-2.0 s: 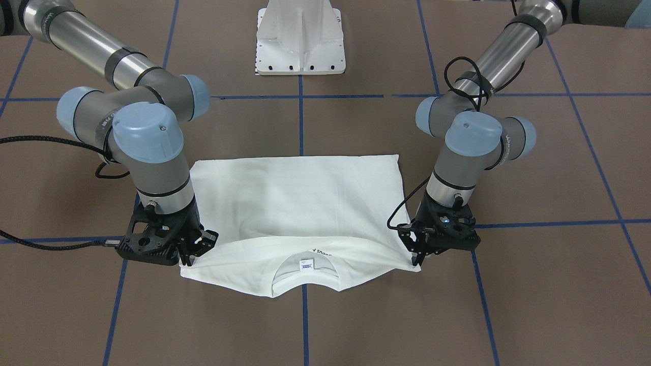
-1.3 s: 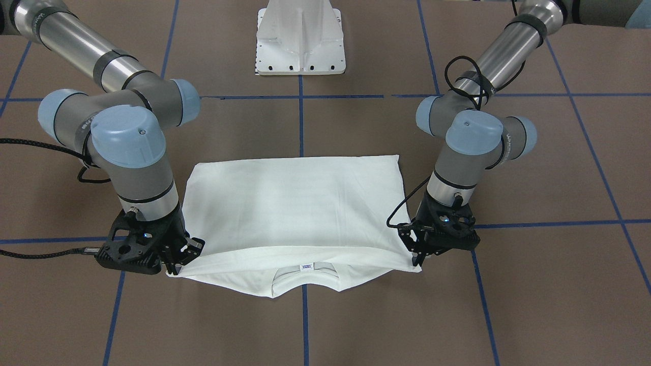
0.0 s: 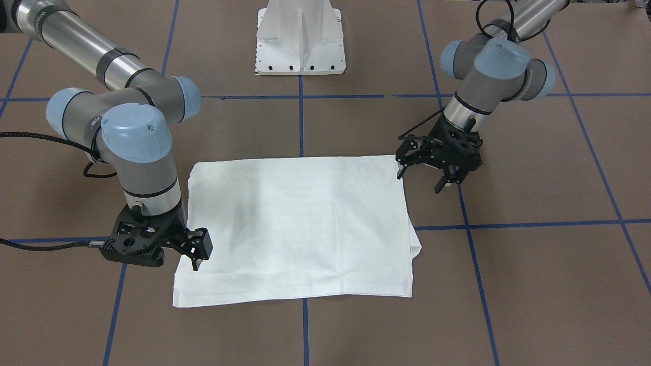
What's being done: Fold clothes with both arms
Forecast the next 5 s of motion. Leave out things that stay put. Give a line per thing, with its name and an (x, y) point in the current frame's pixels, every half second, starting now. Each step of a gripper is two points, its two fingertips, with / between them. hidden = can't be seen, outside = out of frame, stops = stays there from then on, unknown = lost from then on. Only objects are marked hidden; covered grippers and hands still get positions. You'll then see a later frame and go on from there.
white T-shirt: (299, 229) (299, 229) (299, 229) (309, 230) (324, 231) (338, 233) (356, 242) (375, 253) (394, 264) stops
robot's left gripper: (436, 195)/(400, 181) (407, 162)/(377, 151) (400, 160)/(378, 153) (393, 159)/(383, 156) (391, 158)/(390, 158) (437, 182)/(436, 182) (508, 266)/(507, 266) (517, 320)/(516, 319) (528, 316)/(504, 311) (546, 304)/(499, 293) (547, 301)/(500, 290)
robot's right gripper: (195, 267)/(150, 260) (199, 261)/(154, 255) (202, 258)/(158, 253) (204, 257)/(160, 251) (207, 255)/(163, 250) (212, 247)/(168, 243) (222, 237)/(178, 235) (242, 225)/(200, 223) (281, 211)/(243, 205) (317, 210)/(284, 198) (325, 205)/(295, 192)

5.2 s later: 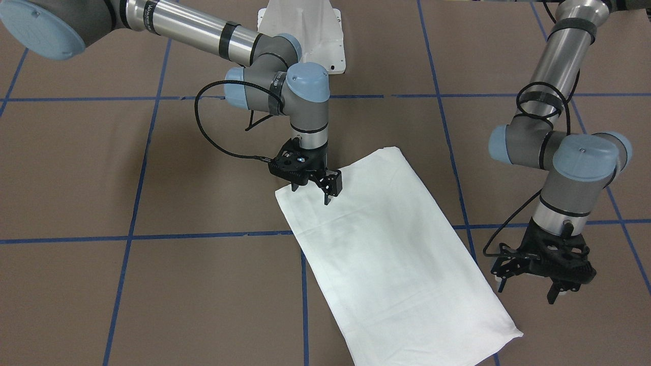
white T-shirt: (395, 264) (395, 264) (395, 264) (395, 264) (388, 261) (376, 256) (365, 250) (352, 237) (338, 220) (325, 205) (325, 205)
robot's left gripper: (548, 301)/(501, 290) (549, 300)/(502, 289) (549, 300)/(502, 289) (549, 299)/(502, 289) (549, 299)/(502, 289) (547, 299)/(501, 289) (539, 295)/(493, 284) (534, 293)/(489, 281) (530, 291)/(485, 278) (508, 264)/(467, 248) (471, 181)/(437, 164)
robot's right gripper: (325, 203)/(296, 191) (325, 200)/(295, 188) (328, 199)/(299, 187) (332, 198)/(305, 187) (328, 198)/(318, 194) (324, 195)/(322, 195) (300, 189)/(299, 188) (268, 142)/(267, 142) (284, 114)/(282, 113) (294, 119)/(277, 117) (292, 123)/(259, 123)

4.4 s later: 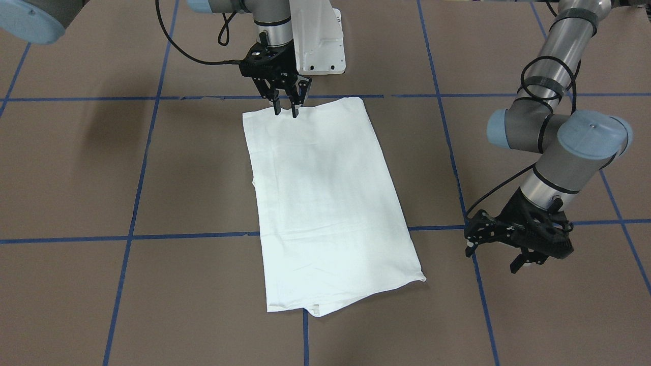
robot's left gripper: (510, 269)/(469, 254) (476, 192)/(441, 175) (421, 114)/(393, 103) (381, 99)/(358, 94) (370, 104)/(347, 100) (365, 105)/(345, 102) (361, 106)/(345, 103) (359, 108)/(344, 106) (349, 107)/(348, 107) stops
robot's right gripper: (294, 118)/(279, 115) (294, 123)/(261, 123) (272, 113)/(240, 115) (268, 111)/(236, 113) (268, 111)/(236, 113) (269, 111)/(237, 113) (269, 111)/(237, 113) (267, 114)/(235, 115) (267, 116)/(236, 117) (268, 119)/(241, 114) (275, 121)/(248, 113)

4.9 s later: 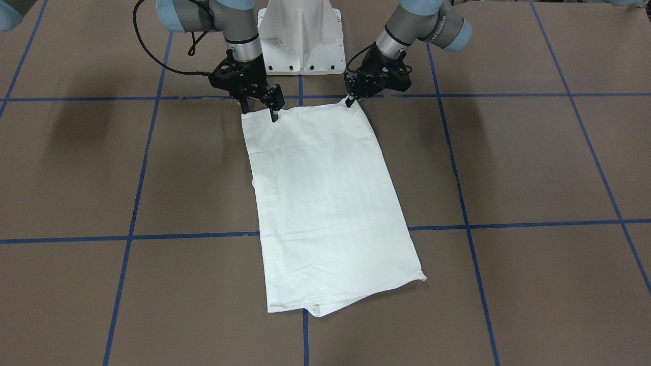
white T-shirt: (325, 205) (325, 205) (325, 205) (325, 205) (325, 205) (328, 201) (330, 194) (328, 182) (326, 169) (326, 167) (330, 180)
robot's left gripper: (348, 107)/(347, 107) (348, 107)/(347, 107) (348, 107)/(347, 107) (348, 107)/(347, 107) (348, 107)/(347, 107) (346, 103)/(345, 103) (340, 74)/(339, 74) (339, 40)/(338, 39) (349, 54)/(348, 53) (362, 106)/(361, 105) (377, 151)/(376, 151)
robot's right gripper: (273, 122)/(247, 114) (279, 122)/(252, 114) (285, 123)/(258, 115) (287, 125)/(261, 117) (286, 127)/(269, 121) (281, 126)/(279, 125) (278, 110)/(275, 109) (274, 60)/(271, 59) (286, 75)/(283, 74) (288, 124)/(285, 123) (301, 167)/(298, 166)

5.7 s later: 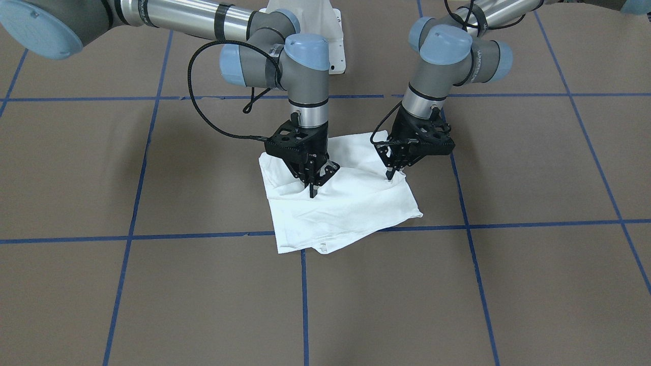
robot's left gripper: (390, 178)/(389, 178) (399, 180)/(388, 179) (428, 182)/(392, 177) stops
robot's right gripper: (311, 196)/(308, 195) (319, 205)/(306, 201) (338, 199)/(303, 192) (342, 200)/(309, 191) (329, 215)/(295, 206) (309, 254)/(272, 246) (320, 255)/(282, 248) (325, 234)/(298, 231) (317, 233)/(299, 230) (306, 238)/(305, 238) (293, 249)/(292, 248)

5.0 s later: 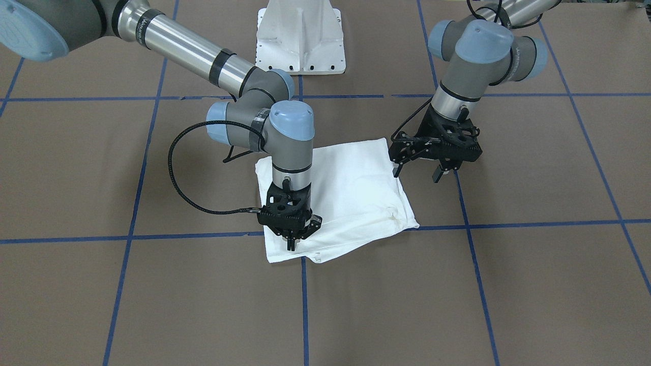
white T-shirt: (334, 199) (328, 201) (322, 204) stops
robot's left gripper: (433, 181)/(396, 176) (432, 181)/(396, 175) (432, 180)/(396, 175) (433, 172)/(396, 165) (521, 157)/(479, 145) outside/(631, 136) outside outside stops
robot's right gripper: (292, 249)/(291, 249) (275, 250)/(274, 249) (270, 247)/(265, 247) (268, 257)/(232, 254) (170, 237)/(122, 241) outside outside outside stops

